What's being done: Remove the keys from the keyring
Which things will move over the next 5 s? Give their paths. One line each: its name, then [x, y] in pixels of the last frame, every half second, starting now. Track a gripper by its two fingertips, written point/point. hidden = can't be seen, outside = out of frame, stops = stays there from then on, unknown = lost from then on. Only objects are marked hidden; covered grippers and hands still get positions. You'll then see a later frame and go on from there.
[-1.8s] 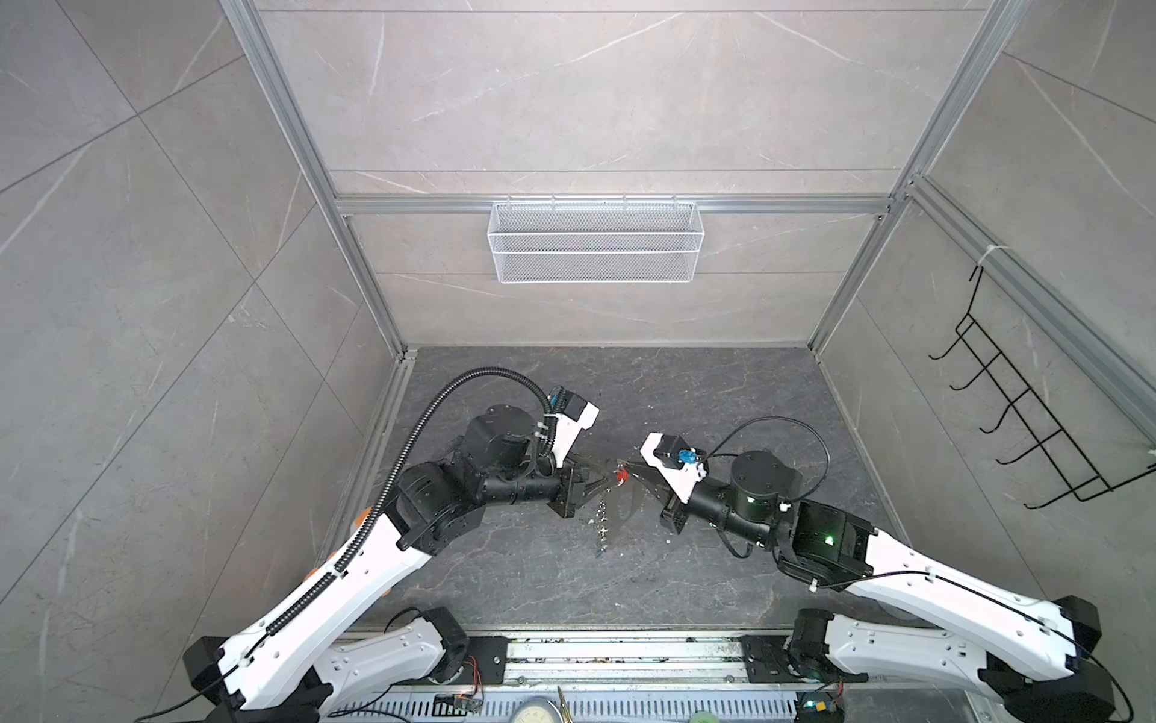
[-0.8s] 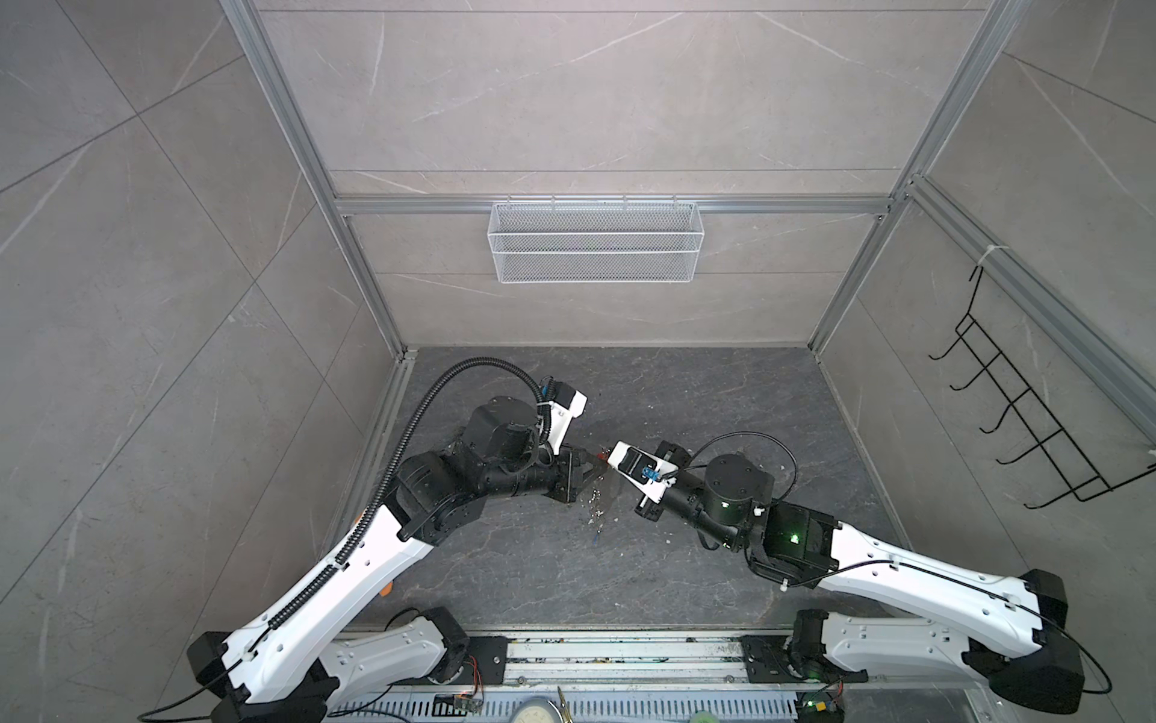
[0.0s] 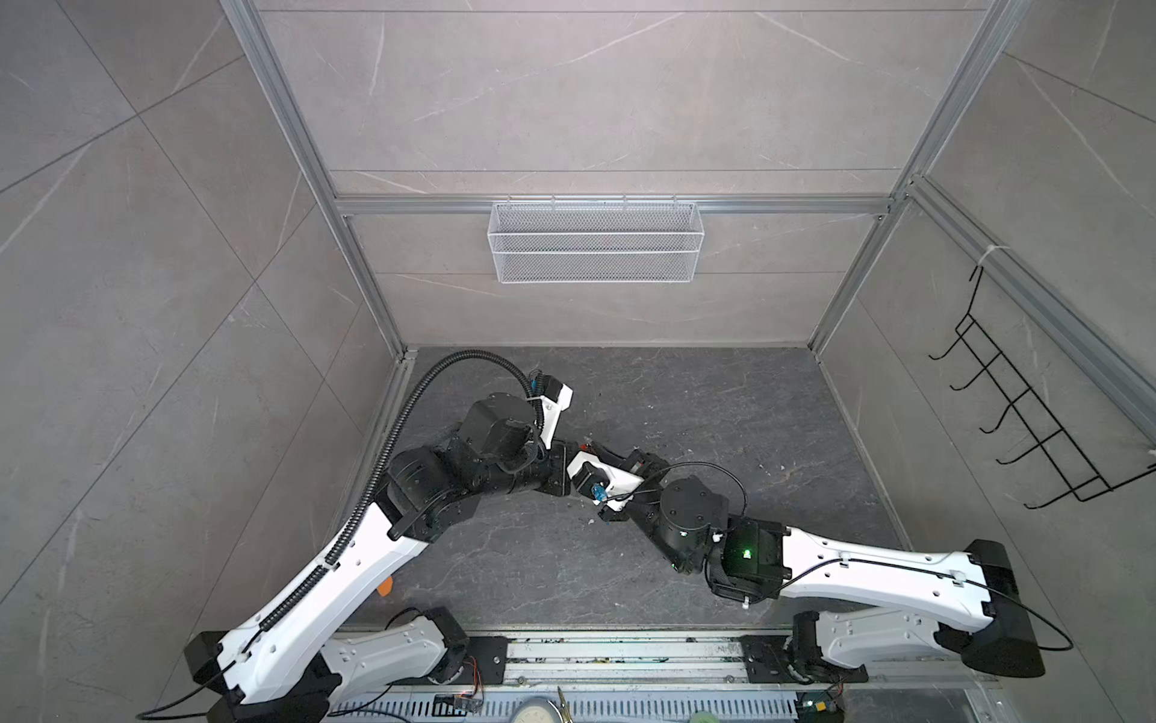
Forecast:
metal keyring plate: [589, 483] [583, 483] [582, 489] [580, 493] [578, 496] [579, 496] [572, 486] [560, 474] [547, 470] [560, 477] [560, 481]
red-tagged key: [583, 446] [580, 448] [590, 462] [591, 474] [588, 480] [594, 485] [592, 504] [610, 512] [654, 490] [656, 502] [670, 510]
blue-tagged key: [592, 521] [592, 521] [587, 531] [583, 537] [582, 540] [590, 540] [587, 521] [576, 522] [562, 492] [583, 522] [587, 531]
robot's left gripper: [586, 457]/[587, 457] [576, 457]/[577, 458] [576, 462]/[576, 462] [573, 466]/[574, 466] [570, 468]/[570, 469] [574, 469]/[574, 469] [577, 463]/[578, 463] [566, 448]/[567, 448] [552, 449]/[552, 449] [554, 451]/[555, 451] [558, 456]/[559, 456]
robot's right gripper: [592, 444]/[592, 444] [592, 448]/[592, 448] [599, 460]/[599, 460] [601, 473]/[601, 473] [597, 481]/[597, 481] [598, 488]/[598, 488] [601, 498]/[601, 498] [611, 509]/[612, 509] [656, 489]/[656, 489] [671, 512]/[671, 512] [666, 498]/[687, 495]

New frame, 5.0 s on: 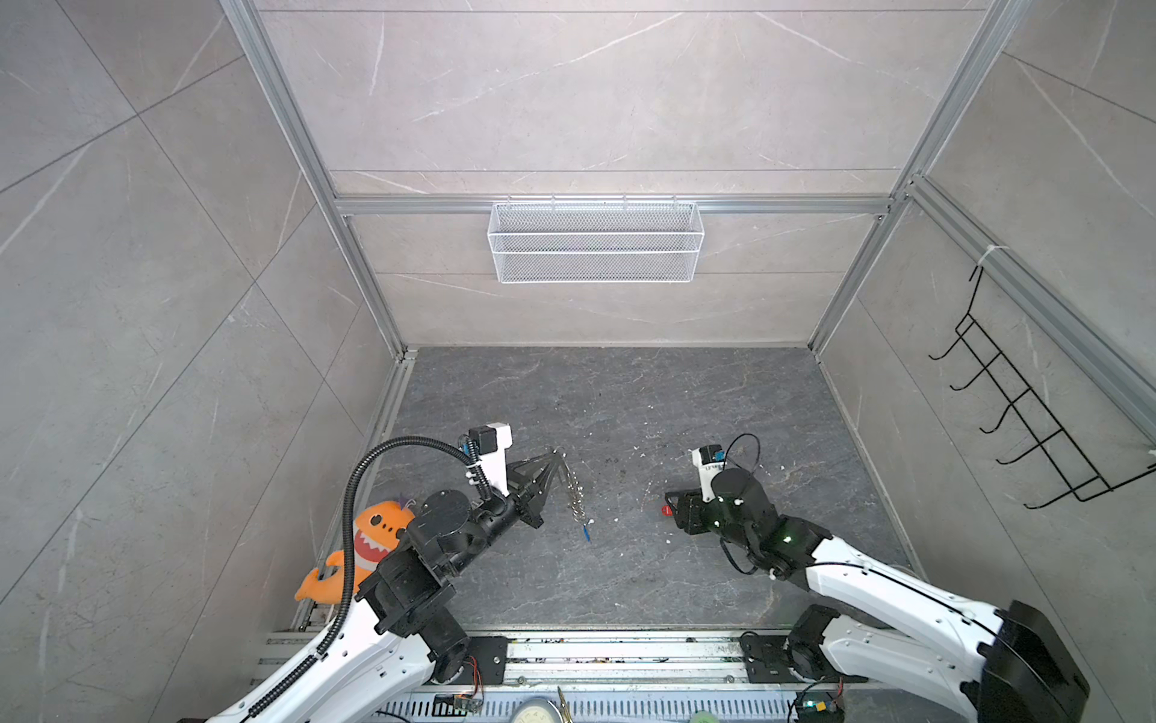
metal keyring plate: [560, 481] [563, 478] [576, 479] [591, 470] [606, 461] [616, 439] [618, 437] [622, 437] [619, 443] [614, 457] [610, 471]
blue-tagged key: [587, 531] [578, 510] hidden hidden [610, 512] [618, 488] [618, 490] [618, 492] [625, 496] [632, 508] [633, 524]
robot's left gripper: [558, 456]/[559, 456] [565, 449]/[565, 449] [573, 451]/[573, 451] [582, 452]/[582, 452] [558, 447]/[575, 454] [588, 489]/[596, 494] [599, 485]/[607, 493] [602, 482]/[612, 491] [595, 481]/[612, 497] [570, 459]/[585, 469] [593, 470]/[594, 471]
robot's right gripper: [666, 498]/[687, 495] [592, 533]/[614, 500] [564, 496]/[594, 464] [581, 465]/[585, 461] [606, 448]/[607, 447] [621, 417]/[622, 417] [624, 412]/[625, 412] [627, 413]/[628, 413] [621, 417]/[622, 417] [610, 443]/[611, 443] [604, 454]/[605, 453]

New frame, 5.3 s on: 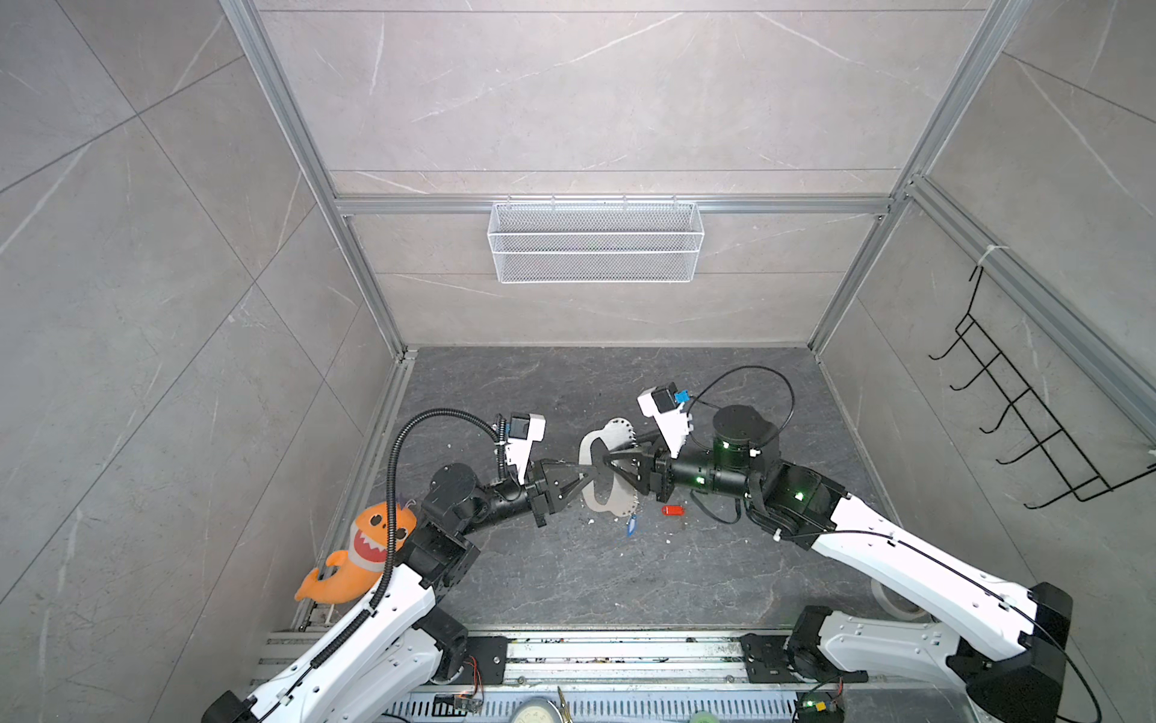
metal keyring plate: [609, 466] [595, 458] [591, 455] [591, 455] [591, 455] [591, 484] [592, 501] [587, 502] [581, 497] [576, 493] [573, 507]
blue-tagged key: [630, 526] [627, 512] [619, 514] [615, 515] [620, 508] [629, 515] [629, 523] [624, 520] [619, 510] [613, 501] [610, 502]
robot's left gripper: [595, 469]/[595, 470] [578, 462]/[578, 462] [576, 459]/[577, 460] [576, 459]/[577, 460] [576, 460]/[576, 460] [539, 473]/[553, 475] [566, 472]/[580, 479] [553, 477]/[568, 487] [541, 480]/[553, 477] [531, 465]/[532, 465] [527, 467]/[532, 465]
robot's right gripper: [604, 459]/[614, 448] [634, 502]/[641, 488] [626, 507]/[630, 497] [623, 503]/[625, 496] [625, 497]/[625, 497] [632, 500]/[632, 500] [628, 508]/[628, 508] [634, 501]/[634, 501] [627, 481]/[627, 481] [617, 483]/[617, 483] [605, 490]/[605, 490]

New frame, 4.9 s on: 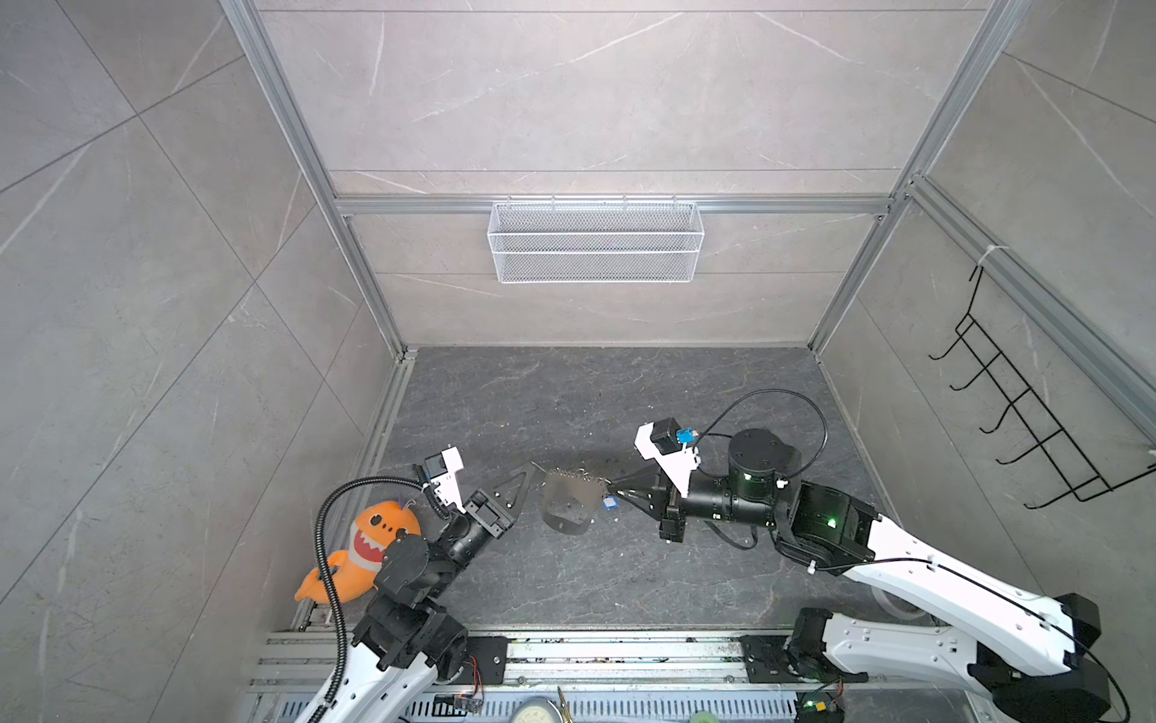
metal keyring plate: [573, 501] [578, 545] [581, 538] [585, 531] [591, 545] [599, 555] [603, 560] [597, 540] [590, 510] [587, 501] [585, 495]
blue-tagged key: [610, 502] hidden hidden hidden hidden hidden hidden hidden [594, 495] [592, 489] [589, 481]
robot's left gripper: [530, 468]/[534, 465] [562, 456]/[571, 464] [572, 475]/[582, 487] [570, 480]/[579, 492] [589, 496]/[593, 514] [601, 514]/[602, 526] [600, 520]/[600, 521] [598, 508]/[601, 525] [569, 483]/[586, 510] [574, 490]/[597, 513] [570, 485]/[584, 495]
robot's right gripper: [608, 487]/[608, 487] [603, 521]/[603, 521] [611, 492]/[611, 492] [606, 508]/[606, 508] [613, 516]/[613, 516] [611, 514]/[611, 514] [610, 510]/[610, 510] [608, 504]/[608, 504] [602, 476]/[602, 476] [597, 463]/[597, 463] [594, 466]/[594, 466]

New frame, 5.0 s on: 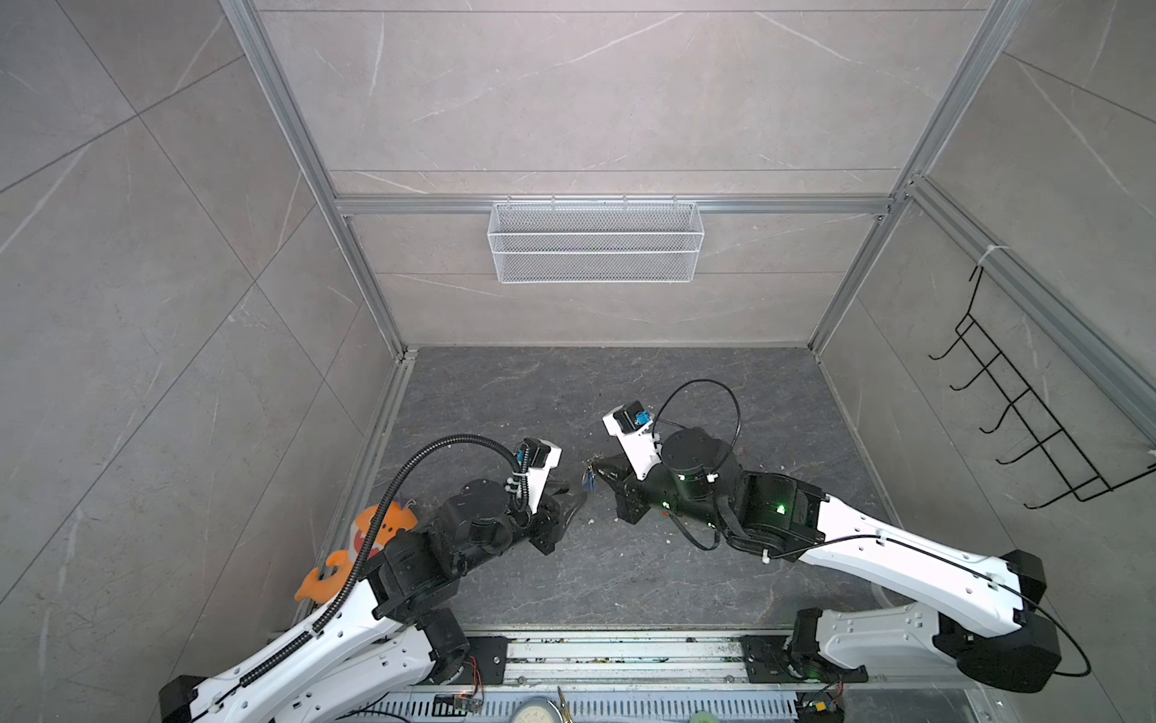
metal keyring plate: [585, 495] [596, 495] [598, 502] [598, 508] [600, 513] stops
blue-tagged key: [589, 481] [594, 493] [601, 492] [604, 498] [608, 508] stops
robot's left gripper: [570, 485]/[584, 495] [574, 488]/[575, 488] [585, 491]/[585, 491] [590, 494]/[591, 494] [591, 498]/[592, 498] [589, 501]/[590, 502] [591, 503]/[592, 504] [588, 508]/[589, 508] [586, 508]/[587, 509] [586, 508]/[587, 508] [576, 497]/[590, 512]
robot's right gripper: [594, 466]/[594, 466] [600, 469]/[600, 469] [611, 471]/[611, 471] [612, 477]/[612, 477] [596, 479]/[611, 476] [618, 487]/[632, 477] [623, 485]/[630, 477] [623, 484]/[623, 484] [619, 490]/[623, 485] [615, 488]/[617, 485] [613, 490]/[613, 490]

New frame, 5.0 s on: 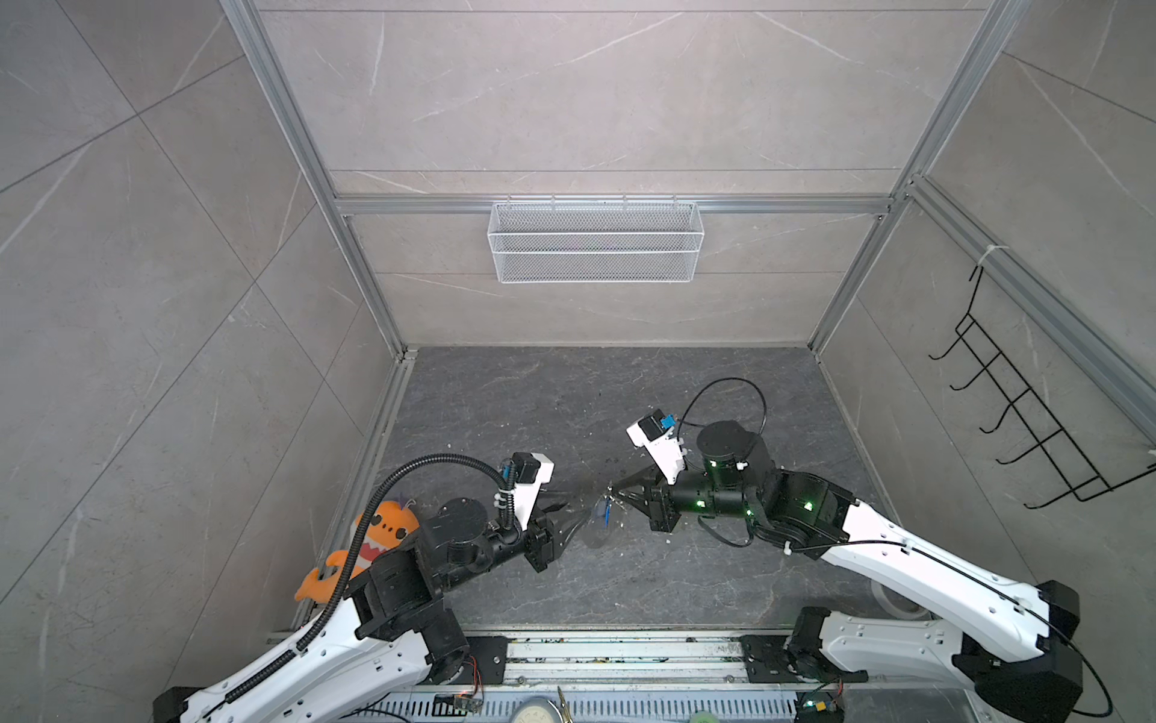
robot's left gripper: [573, 496]/[589, 512] [579, 487]/[598, 503] [586, 490]/[606, 504] [598, 500]/[599, 500] [594, 504]/[594, 504] [578, 497]/[597, 514] [583, 508]/[601, 526] [588, 515]/[601, 529] stops
robot's right gripper: [613, 490]/[613, 490] [607, 499]/[607, 499] [605, 500]/[605, 499] [605, 497]/[605, 497] [608, 499]/[608, 499] [614, 500]/[614, 500] [617, 496]/[617, 496] [616, 492]/[616, 492] [615, 493]/[615, 493] [630, 497]/[646, 482] [600, 507]/[619, 482]

